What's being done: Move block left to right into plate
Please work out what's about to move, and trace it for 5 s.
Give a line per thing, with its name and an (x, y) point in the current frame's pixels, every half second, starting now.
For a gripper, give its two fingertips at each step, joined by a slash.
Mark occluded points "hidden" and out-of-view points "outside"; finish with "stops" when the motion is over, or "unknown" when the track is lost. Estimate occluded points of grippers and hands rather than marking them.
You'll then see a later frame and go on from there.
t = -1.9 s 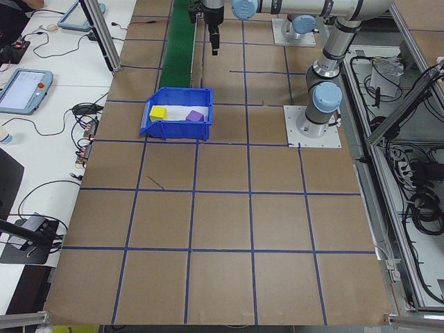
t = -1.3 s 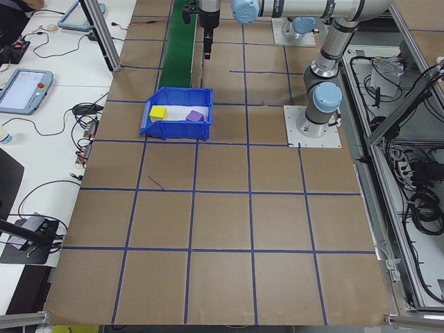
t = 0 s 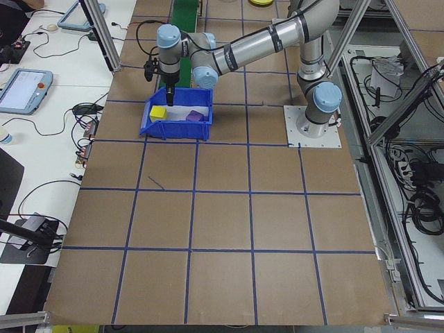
yellow block: (158, 113) (158, 113) (158, 113) (158, 112) (158, 103) (157, 94) (161, 84) (169, 73) (172, 70) (174, 70) (175, 68)
robot's left gripper: (171, 104)/(172, 89) (167, 113)/(169, 98) (162, 117)/(166, 103) (159, 119)/(164, 106) (160, 117)/(162, 112) (156, 105)/(159, 100) (164, 75)/(166, 70) (172, 70)/(174, 66) (173, 76)/(177, 63) (174, 74)/(178, 61) (166, 76)/(170, 63)

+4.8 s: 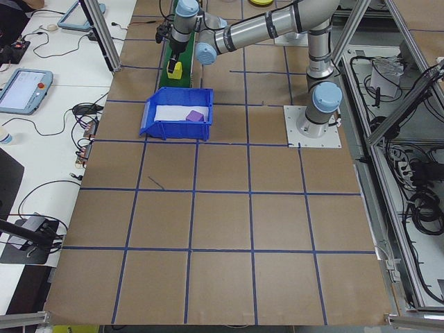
yellow block: (175, 70) (176, 66) hidden hidden hidden (178, 46) (178, 44) (178, 41) (179, 38) hidden hidden
purple block: (195, 117) (195, 117) (195, 117) (195, 117) (195, 117) (195, 117) (195, 117) (195, 117) (194, 112) (187, 94) (180, 76)
robot's left gripper: (170, 72)/(175, 59) (163, 85)/(168, 72) (172, 99)/(179, 87) (178, 108)/(187, 96) (180, 116)/(188, 104) (182, 118)/(191, 106) (185, 119)/(193, 107) (188, 121)/(196, 110) (190, 120)/(194, 115) (184, 114)/(188, 109) (171, 79)/(175, 73)
robot's right gripper: outside outside outside outside outside outside outside outside outside outside (197, 2)/outside

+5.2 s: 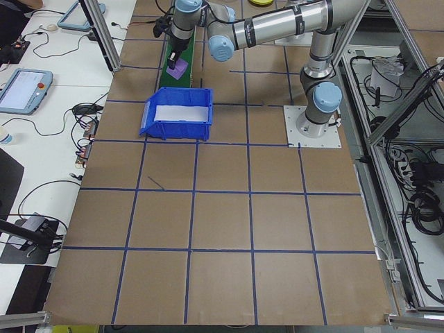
purple block: (178, 69) (177, 68) (177, 68) (176, 67) (177, 63) (178, 59) (179, 55) (179, 51) (180, 47) (180, 43) (181, 40)
robot's left gripper: (172, 68)/(175, 62) (182, 54)/(185, 48) (176, 64)/(182, 52) (173, 67)/(180, 54) (175, 73)/(181, 60) (194, 74)/(197, 62) (208, 68)/(210, 56) (209, 68)/(211, 55) (210, 67)/(211, 54) stops
robot's right gripper: (197, 2)/outside (195, 2)/outside (188, 4)/outside (185, 8)/(186, 4) (184, 12)/(186, 9) (184, 13)/(185, 9) (182, 13)/(183, 10) (183, 14)/(183, 13) outside outside outside

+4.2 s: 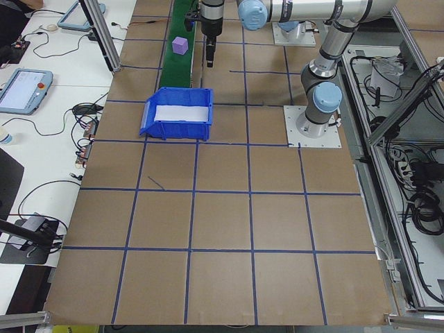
purple block: (180, 46) (180, 42) (181, 38) (182, 34) (182, 31) (182, 27) (183, 24) (183, 21) (183, 17) (184, 14) (184, 11)
robot's left gripper: (210, 66)/(211, 53) (210, 65)/(211, 51) (210, 63)/(212, 49) (211, 57)/(213, 44) (210, 56)/(212, 43) stops
robot's right gripper: outside outside outside outside outside outside outside outside outside outside (182, 1)/outside

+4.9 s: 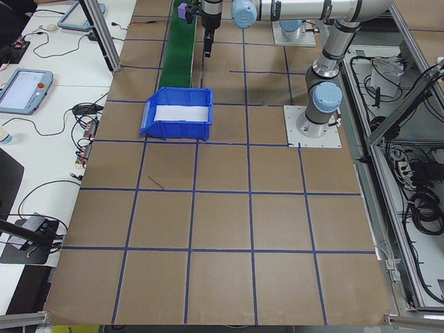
robot's right gripper: (183, 1)/outside (181, 3)/(188, 3) (184, 7)/(186, 6) outside outside outside outside outside outside outside outside

